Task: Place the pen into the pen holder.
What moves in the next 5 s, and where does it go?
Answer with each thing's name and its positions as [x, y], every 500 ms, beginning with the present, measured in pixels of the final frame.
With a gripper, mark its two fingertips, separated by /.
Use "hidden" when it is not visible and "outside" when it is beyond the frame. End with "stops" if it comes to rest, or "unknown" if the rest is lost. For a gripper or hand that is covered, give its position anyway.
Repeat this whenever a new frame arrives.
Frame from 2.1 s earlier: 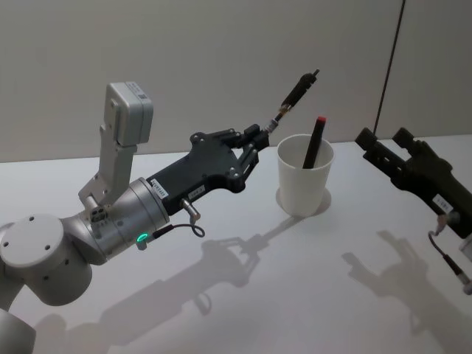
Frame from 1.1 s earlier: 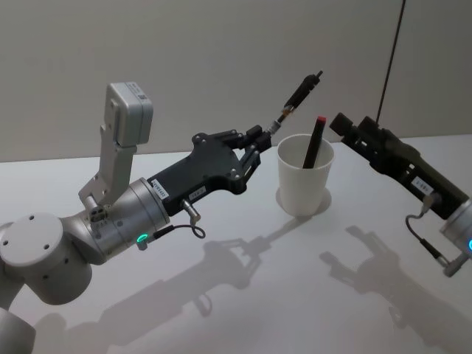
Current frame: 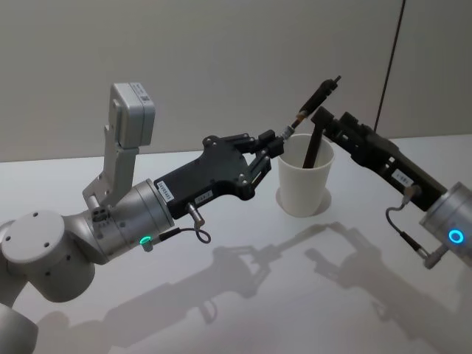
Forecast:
black pen with silver band: [297, 122] [298, 122] [298, 122] [298, 122] [298, 122] [298, 122] [299, 122] [302, 122] [302, 122] [304, 121] [313, 112]
robot's left gripper: [275, 139]/[280, 144] [276, 139]/[281, 144] [276, 139]/[281, 144] [276, 139]/[281, 145] [276, 139]/[281, 145] [276, 139]/[281, 145] [276, 139]/[281, 145] [274, 134]/[288, 148] [267, 125]/[297, 157] [264, 123]/[300, 160] [264, 123]/[300, 160]
robot's right gripper: [317, 111]/[343, 115] [307, 107]/[332, 112] [299, 103]/[322, 107] [296, 100]/[318, 105] [296, 97]/[314, 101] [302, 98]/[310, 100] [305, 99]/[309, 100] [306, 99]/[310, 100] [306, 99]/[309, 100] [303, 100]/[307, 100] [314, 88]/[318, 88]

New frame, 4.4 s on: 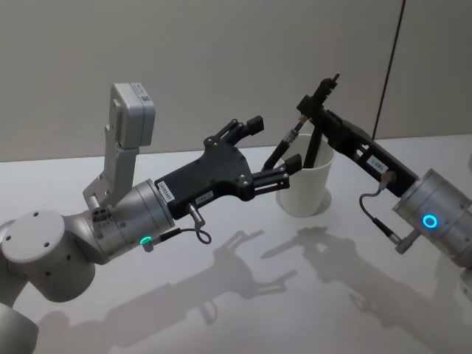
black pen with silver band: [302, 122] [311, 114] [321, 106] [325, 100] [311, 107] [307, 111] [309, 117] [310, 131] [311, 163] [311, 176] [311, 176]
robot's right gripper: [304, 100]/[308, 101] [309, 92]/[313, 92] [327, 78]/[332, 78] [324, 79]/[330, 78] [305, 89]/[311, 86] [302, 92]/[309, 89] [304, 98]/[310, 95] [305, 113]/[311, 111] [297, 121]/[318, 112] [292, 119]/[330, 105] [320, 95]/[358, 87]

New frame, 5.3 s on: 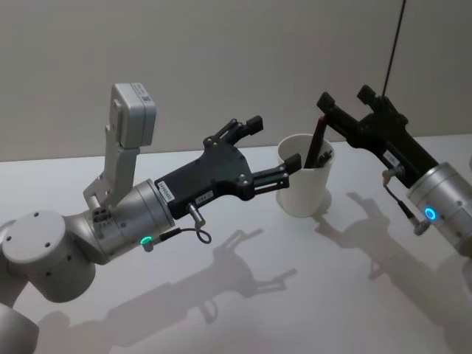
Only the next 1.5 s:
robot's left gripper: [263, 123]/[299, 160] [247, 125]/[287, 158] [226, 126]/[270, 154] [204, 125]/[250, 150]
robot's right gripper: [324, 97]/[363, 89] [339, 132]/[383, 120] [360, 160]/[409, 145] [363, 164]/[413, 148]

